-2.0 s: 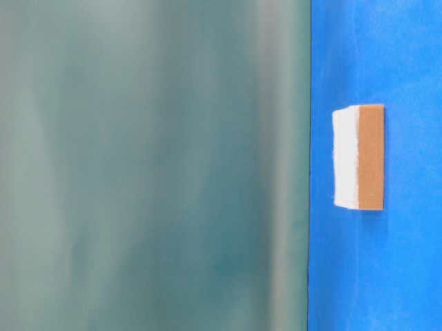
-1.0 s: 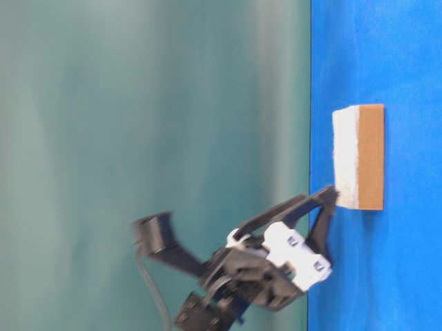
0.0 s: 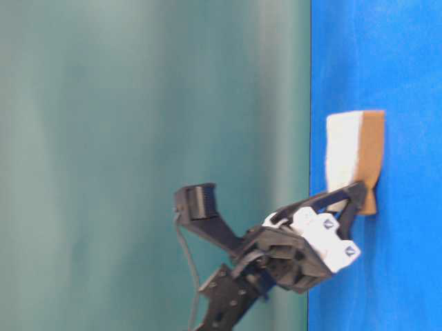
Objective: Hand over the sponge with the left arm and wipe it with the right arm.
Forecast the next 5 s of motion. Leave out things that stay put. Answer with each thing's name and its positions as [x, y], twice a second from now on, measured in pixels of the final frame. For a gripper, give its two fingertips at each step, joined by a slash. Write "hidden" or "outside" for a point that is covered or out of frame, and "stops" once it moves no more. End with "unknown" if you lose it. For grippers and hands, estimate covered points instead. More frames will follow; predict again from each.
white and brown sponge: [354, 161] [287, 159] [278, 157] [279, 157] [280, 157] [282, 159] [274, 163] [276, 154] [353, 155] [422, 157] [389, 144]
left gripper: [365, 185]/[358, 185] [296, 188]/[290, 188] [289, 191]/[284, 189] [290, 191]/[284, 189] [290, 192]/[285, 190] [291, 193]/[286, 190] [288, 195]/[280, 188] [232, 252]/[223, 244] [210, 276]/[199, 268] stops
right gripper: outside outside [120, 1]/[112, 3] [198, 72]/[185, 78] [279, 129]/[258, 136] [308, 150]/[274, 148] [294, 146]/[285, 152] [294, 135]/[285, 141] [371, 138]/[363, 141] [440, 145]/[433, 145] [403, 133]/[397, 135]

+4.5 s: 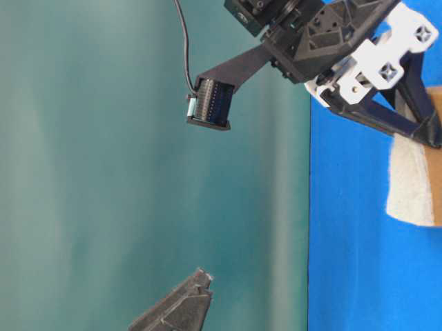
white and brown sponge: [422, 157] [389, 144] [368, 132] [428, 146] [402, 143] [374, 138] [385, 139] [414, 145] [413, 146] [405, 145] [401, 141]
right gripper: [441, 145]/[434, 146] [403, 133]/[397, 135] [382, 123]/[377, 125] [432, 128]/[431, 131] [413, 129]/[409, 132] [390, 127]/[384, 130] [401, 128]/[396, 131] [430, 131]/[427, 133] [428, 132]/[424, 134] [424, 133]/[412, 134] [430, 132]/[390, 128]

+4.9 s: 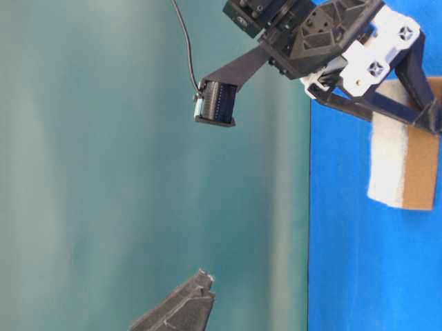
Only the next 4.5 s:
white and brown sponge: [405, 143] [378, 131] [407, 105] stops
right gripper: [441, 134]/[399, 129] [380, 123]/[347, 122] [249, 105]/[231, 114] [246, 102]/[227, 111] [190, 40]/[181, 57] outside outside outside outside outside

